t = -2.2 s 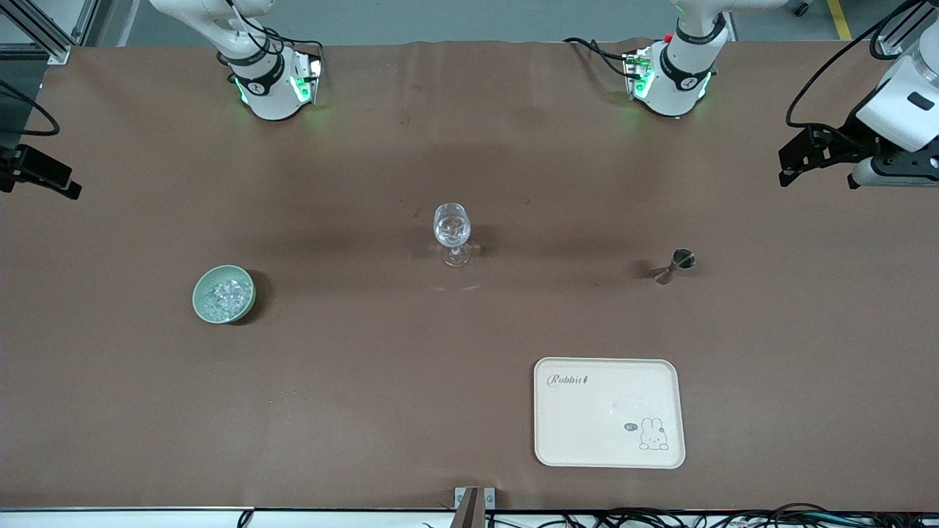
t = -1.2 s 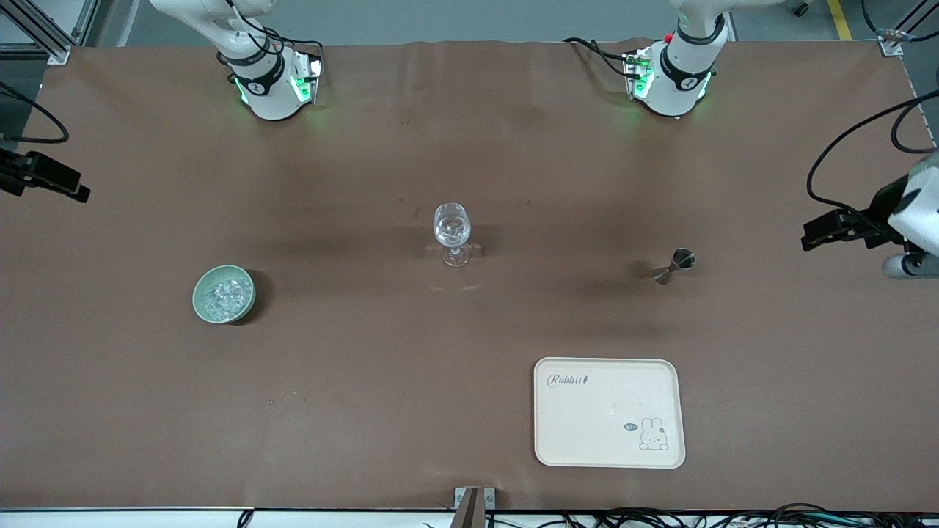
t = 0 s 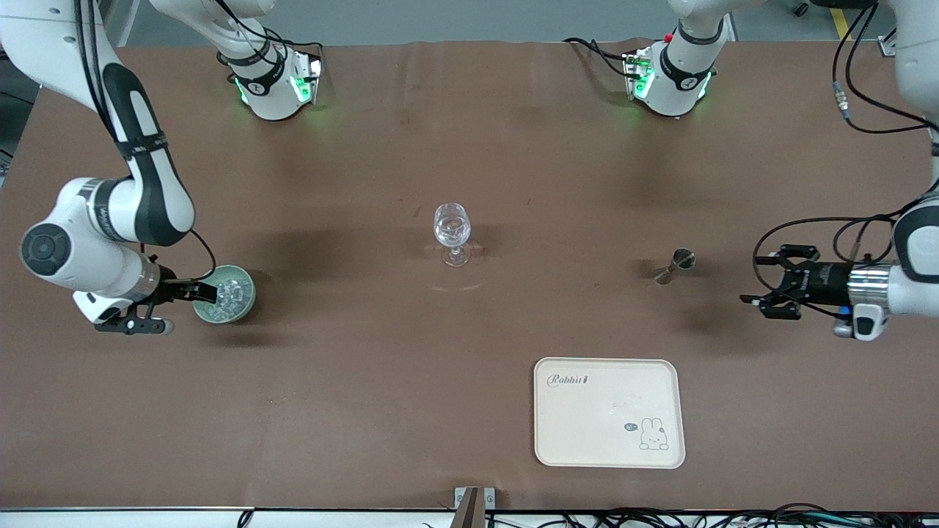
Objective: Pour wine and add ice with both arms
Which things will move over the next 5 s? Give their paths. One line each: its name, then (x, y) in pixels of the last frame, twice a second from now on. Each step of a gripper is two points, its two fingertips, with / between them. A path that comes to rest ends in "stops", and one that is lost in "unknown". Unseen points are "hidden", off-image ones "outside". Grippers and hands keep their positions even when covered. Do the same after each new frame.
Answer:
metal jigger: (675, 267) (675, 267) (675, 267) (675, 267) (675, 267) (674, 267) (672, 267) (641, 275) (610, 283) (531, 261) (485, 234)
clear ice cube: (229, 292) (229, 292) (229, 292) (229, 292) (229, 292) (229, 292) (229, 292) (228, 290) (227, 289) (190, 292) (110, 269)
robot's left gripper: (742, 297)/(754, 262) (695, 287)/(704, 254) (680, 282)/(688, 253) (671, 282)/(677, 255) (667, 279)/(673, 257) (666, 277)/(671, 258) (663, 272)/(666, 263) (652, 279)/(654, 270) (602, 289)/(604, 280) (524, 275)/(527, 265) (490, 242)/(491, 232)
robot's right gripper: (169, 297)/(209, 298) (198, 292)/(225, 292) (204, 290)/(227, 289) (207, 290)/(228, 290) (210, 291)/(230, 290) (212, 290)/(232, 289) (213, 288)/(232, 288) (217, 288)/(230, 288) (217, 287)/(227, 287) (189, 289)/(200, 290) (108, 269)/(123, 270)

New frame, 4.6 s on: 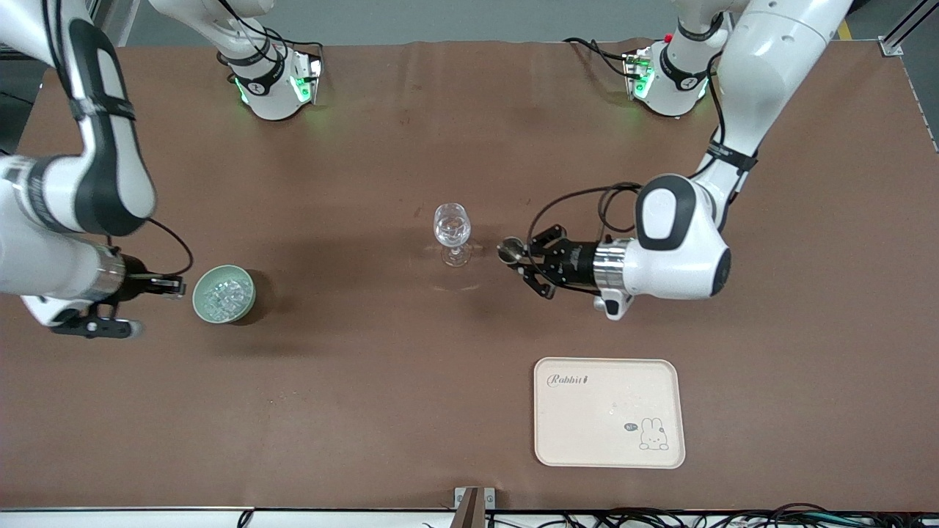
metal jigger: (511, 252) (477, 229) (472, 225) (467, 221) (465, 221) (495, 264) (536, 309) (606, 357) (649, 382) stops
clear ice cube: (176, 293) (89, 260) (77, 236) (64, 212) (56, 195) (71, 195) (125, 197) (281, 202) (412, 209) (450, 217) (456, 222)
robot's left gripper: (511, 265)/(513, 255) (487, 238)/(489, 228) (481, 235)/(482, 225) (477, 230)/(478, 220) (473, 226)/(475, 216) (477, 243)/(478, 233) (550, 329)/(548, 317) (625, 383)/(622, 371) (645, 393)/(641, 382) stops
robot's right gripper: (170, 288)/(182, 289) (83, 251)/(99, 252) (44, 188)/(61, 189) (48, 187)/(65, 189) (54, 188)/(71, 189) (55, 188)/(71, 189) (112, 187)/(128, 189) (263, 181)/(278, 184) (402, 205)/(415, 209) (429, 215)/(441, 218) (441, 209)/(453, 212)

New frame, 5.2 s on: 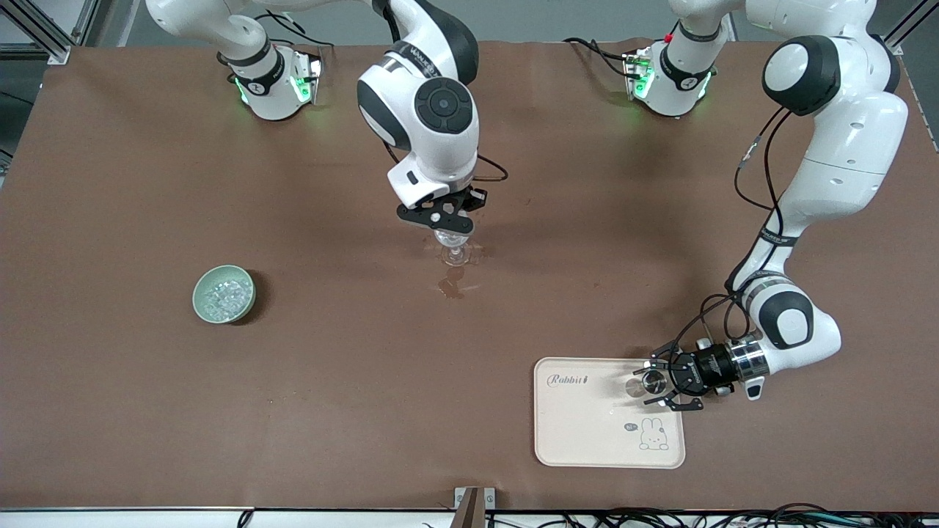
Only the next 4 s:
robot's left gripper: (644, 402)/(635, 377) (682, 403)/(672, 360) (732, 359)/(741, 320) (786, 326)/(814, 299) (816, 257)/(871, 244) (827, 189)/(889, 179) (799, 171)/(860, 164) (783, 168)/(844, 162) (782, 167)/(844, 161)
robot's right gripper: (443, 207)/(455, 210) (445, 203)/(457, 205) (444, 204)/(456, 207) (443, 206)/(456, 209) (438, 205)/(459, 211) (365, 202)/(416, 217) (111, 214)/(172, 226) outside/(52, 210) outside/(58, 208)

